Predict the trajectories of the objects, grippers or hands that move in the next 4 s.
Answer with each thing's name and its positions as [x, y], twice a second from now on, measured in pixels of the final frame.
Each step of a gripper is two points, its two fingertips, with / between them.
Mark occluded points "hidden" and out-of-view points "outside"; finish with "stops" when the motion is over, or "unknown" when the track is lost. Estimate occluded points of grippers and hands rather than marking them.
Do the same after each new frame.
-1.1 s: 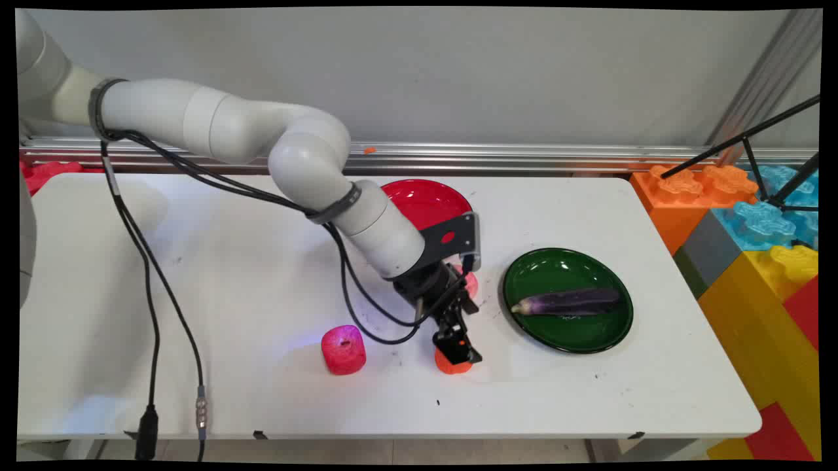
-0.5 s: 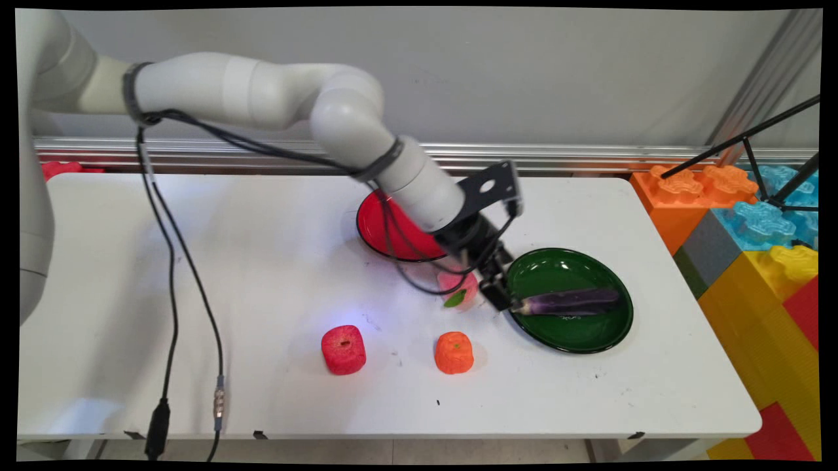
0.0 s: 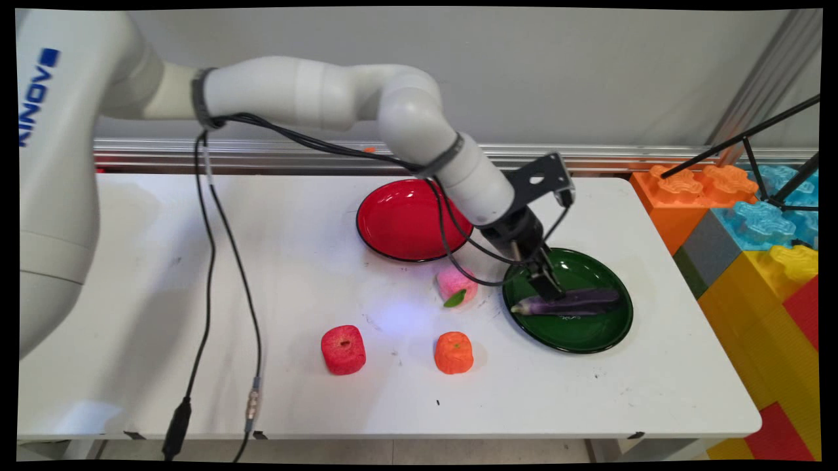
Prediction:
purple eggplant: [568, 302] [568, 302] [568, 302] [566, 298] [564, 284] [531, 267] [451, 272] [410, 287] [380, 298]
pink peach with green leaf: [457, 285] [457, 285] [457, 285] [457, 285] [457, 285] [457, 285] [454, 285] [443, 285] [435, 285]
black robot gripper: [558, 297]/[550, 263] [567, 310]/[559, 275] [564, 314]/[557, 286] [556, 307]/[553, 289] [550, 290]/[548, 274] [512, 271]/[514, 256] [436, 273]/[440, 257] [395, 282]/[402, 260] [365, 288]/[375, 262]

